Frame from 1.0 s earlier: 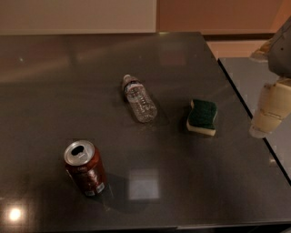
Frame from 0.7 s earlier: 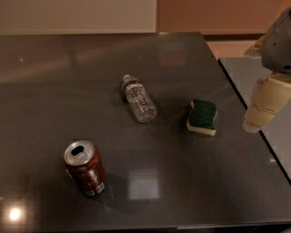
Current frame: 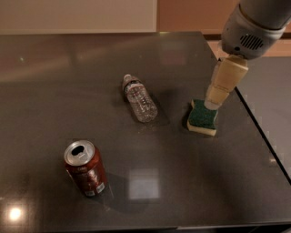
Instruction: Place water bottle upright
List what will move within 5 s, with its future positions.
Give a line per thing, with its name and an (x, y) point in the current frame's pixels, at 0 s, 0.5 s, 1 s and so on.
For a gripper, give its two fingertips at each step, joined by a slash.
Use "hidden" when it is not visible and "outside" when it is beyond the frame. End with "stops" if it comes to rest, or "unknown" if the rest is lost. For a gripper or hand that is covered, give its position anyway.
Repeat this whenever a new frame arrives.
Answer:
clear plastic water bottle: (140, 99) (140, 99) (140, 99) (140, 99) (140, 99) (140, 99) (140, 99) (140, 99) (141, 98) (142, 94) (146, 83)
robot gripper with beige fingers: (211, 106)/(220, 46) (179, 97)/(203, 51) (153, 90)/(193, 58) (136, 89)/(182, 60) (123, 89)/(172, 62) (119, 91)/(167, 66) (115, 93)/(163, 71) (118, 94)/(156, 77) (126, 94)/(145, 84) (125, 90)/(143, 80) (127, 78)/(140, 67)

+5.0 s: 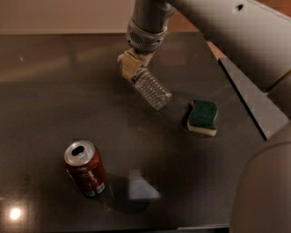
clear plastic water bottle: (146, 83) (142, 67) (134, 52) (131, 52) (133, 60) (137, 65) (139, 69) (141, 71) (142, 73) (143, 75) (144, 75)
robot gripper with beige fingers: (127, 78)/(140, 67) (124, 63)/(134, 52) (118, 50)/(127, 35) (118, 49)/(127, 31) (123, 55)/(133, 37) (129, 61)/(140, 44) (133, 66)/(144, 48) (136, 70)/(147, 51) (137, 72)/(148, 53) (139, 74)/(150, 55) (139, 75)/(150, 56)

